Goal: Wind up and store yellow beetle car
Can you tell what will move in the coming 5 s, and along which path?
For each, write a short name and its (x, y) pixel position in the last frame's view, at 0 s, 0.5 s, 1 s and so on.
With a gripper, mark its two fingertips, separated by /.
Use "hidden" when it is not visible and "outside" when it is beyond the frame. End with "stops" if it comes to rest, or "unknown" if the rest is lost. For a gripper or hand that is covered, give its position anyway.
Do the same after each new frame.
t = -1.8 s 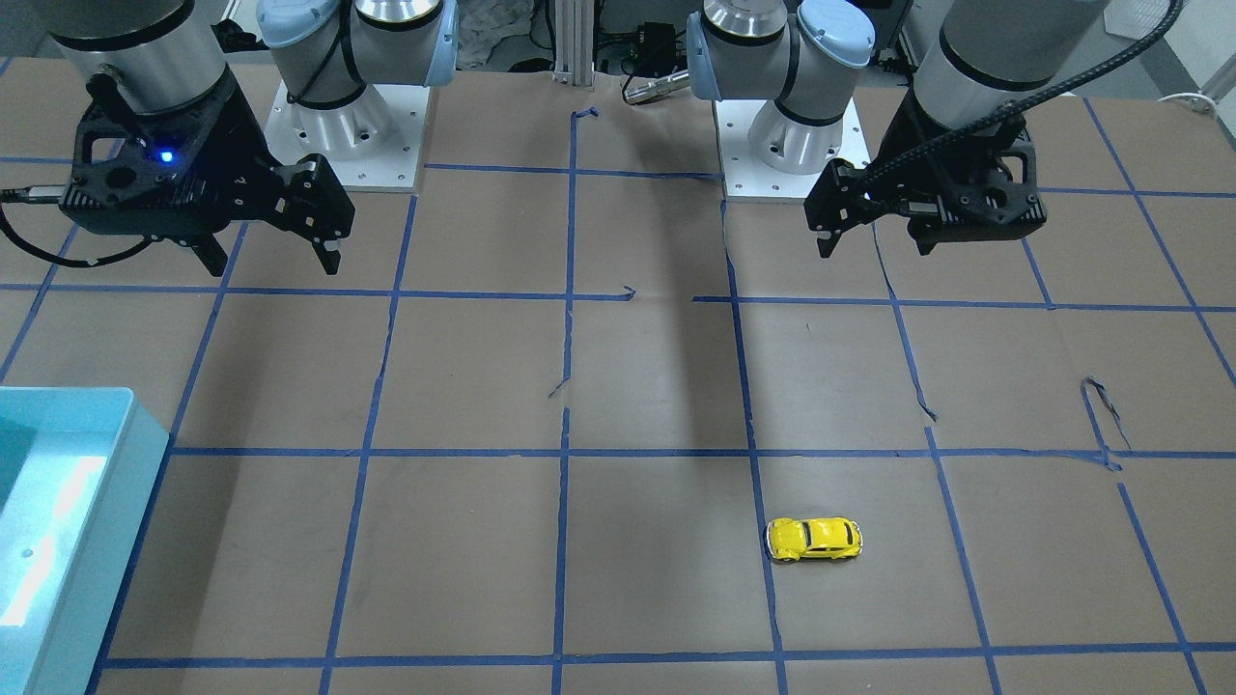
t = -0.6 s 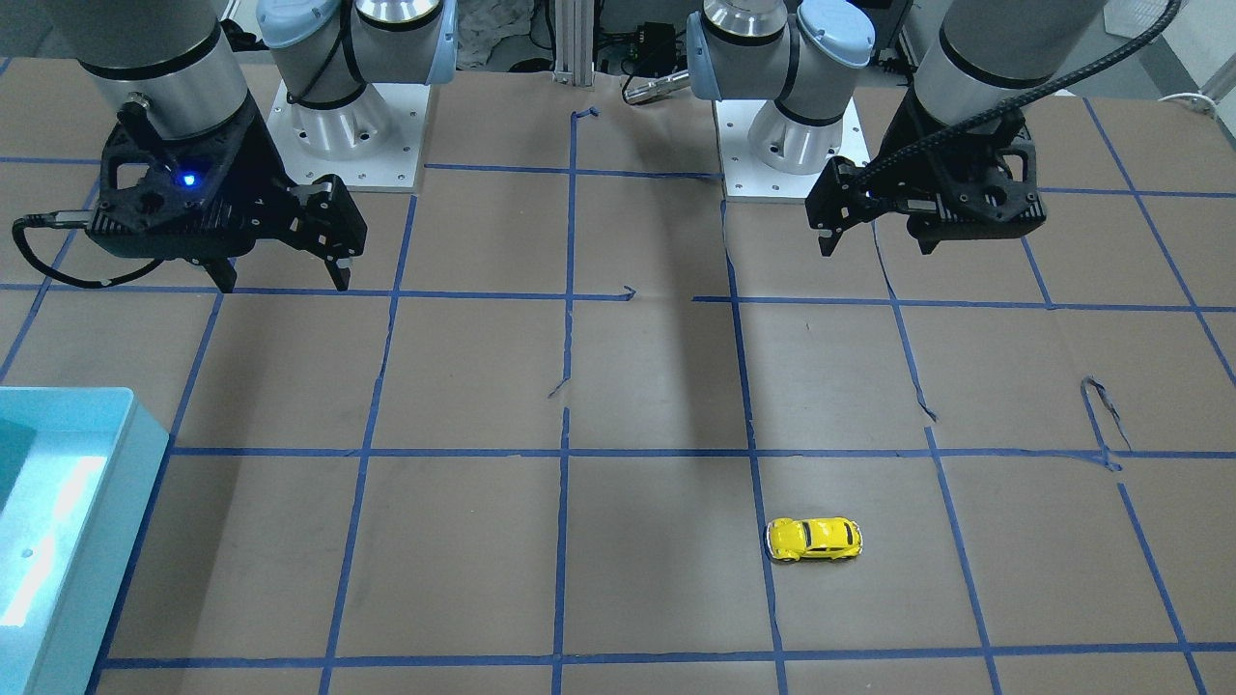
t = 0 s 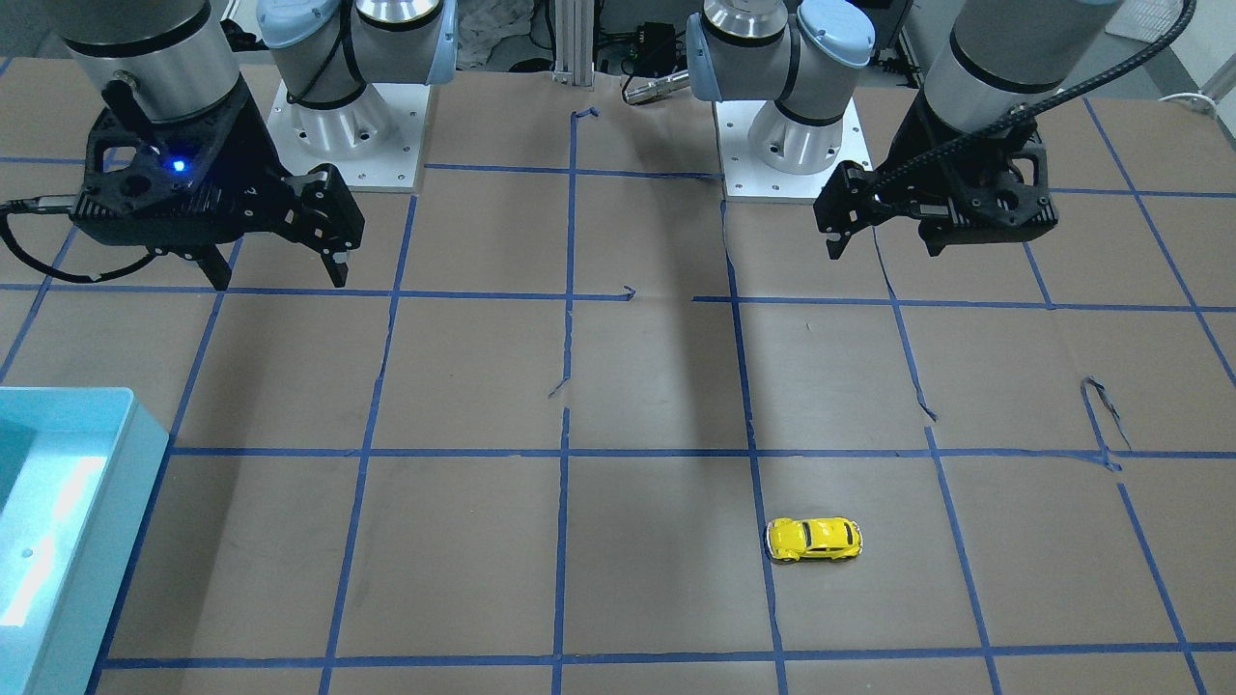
robot's left gripper: (924, 249)/(834, 253) (925, 249)/(836, 253) (925, 248)/(836, 252) (925, 248)/(836, 252) (932, 272)/(843, 279) (938, 349)/(878, 391) (892, 398)/(874, 465) (846, 456)/(844, 527) (832, 482)/(831, 552) (825, 489)/(826, 558) (826, 515)/(828, 558)

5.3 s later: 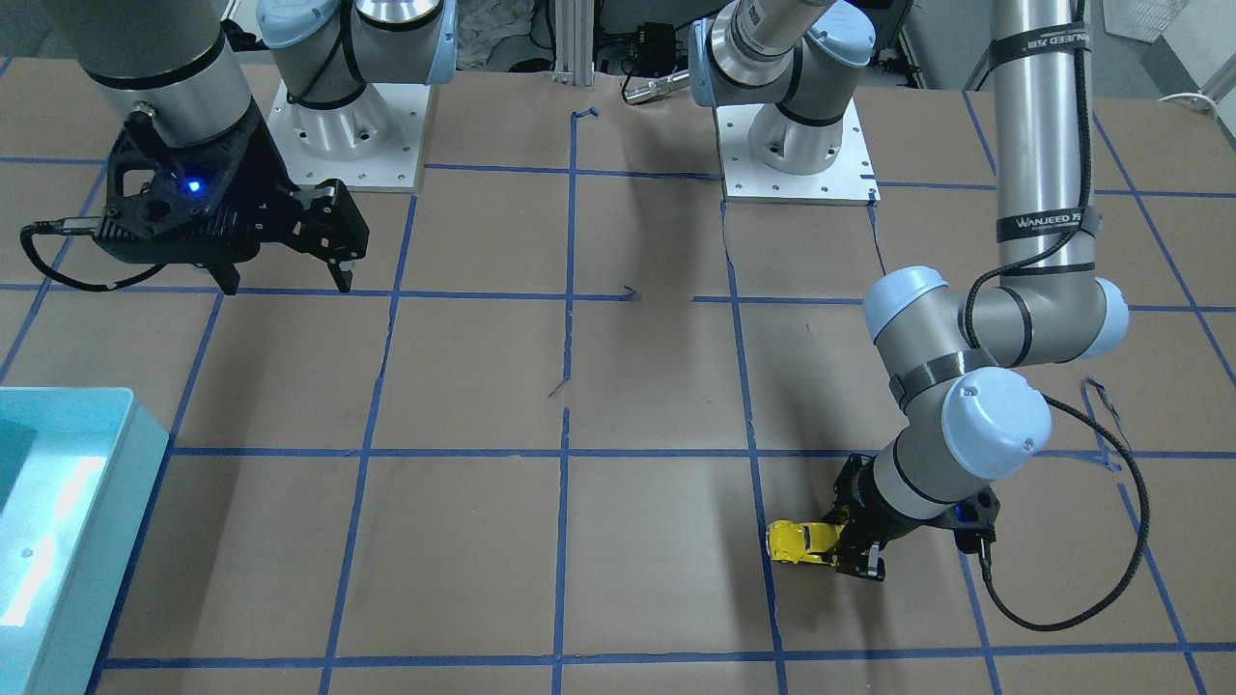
yellow beetle toy car: (813, 541) (764, 534) (737, 529) (752, 529) (766, 529) (812, 531) (863, 533) (905, 534) (875, 530) (664, 520) (390, 504)
robot's left gripper: (827, 524)/(829, 556) (785, 518)/(787, 550) (744, 509)/(746, 541) (752, 510)/(754, 542) (780, 512)/(780, 543) (827, 514)/(827, 545) (881, 517)/(883, 549) (920, 517)/(923, 548) (941, 512)/(946, 550) (949, 496)/(961, 567) (983, 467)/(971, 535)

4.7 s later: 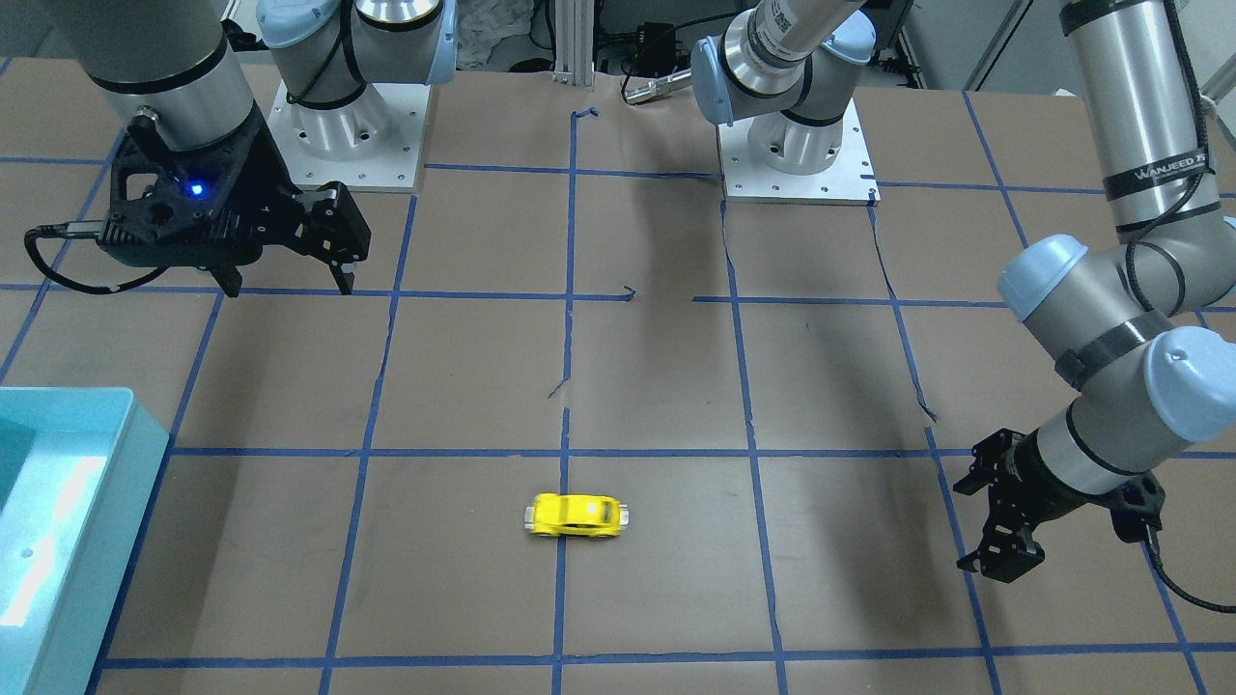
yellow beetle toy car: (575, 515) (255, 496) (226, 493) (228, 492) (228, 492) (228, 492) (228, 492) (228, 492) (228, 492) (223, 499) (199, 501)
robot's left gripper: (958, 493)/(963, 563) (1000, 442)/(969, 507) (1017, 388)/(951, 433) (1013, 342)/(933, 370) (977, 319)/(888, 331) (953, 291)/(861, 295) (934, 279)/(842, 281) (913, 277)/(820, 276) stops
robot's right gripper: (345, 286)/(243, 288) (345, 287)/(242, 288) (345, 290)/(242, 295) (301, 317)/(204, 355) (240, 354)/(184, 430) (221, 427)/(189, 503) (233, 434)/(216, 506) (224, 444)/(210, 515) (230, 462)/(215, 530) (229, 474)/(221, 518) (202, 480)/(195, 512)

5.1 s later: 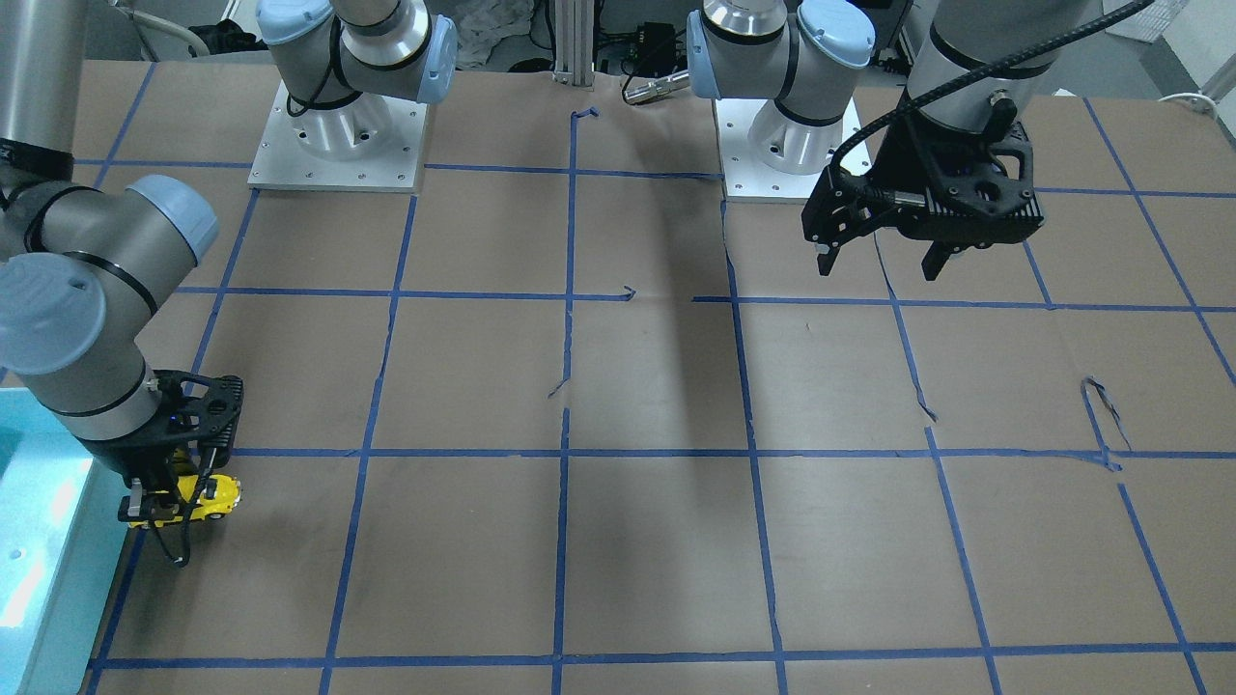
yellow beetle toy car: (189, 500) (69, 503) hidden hidden hidden hidden hidden (15, 564) stops
robot's right gripper: (191, 478)/(183, 510) (61, 482)/(62, 519) outside outside outside outside/(1, 542) outside/(14, 547) outside/(11, 546) outside/(0, 512) (80, 397)/(88, 477) (202, 365)/(144, 449)

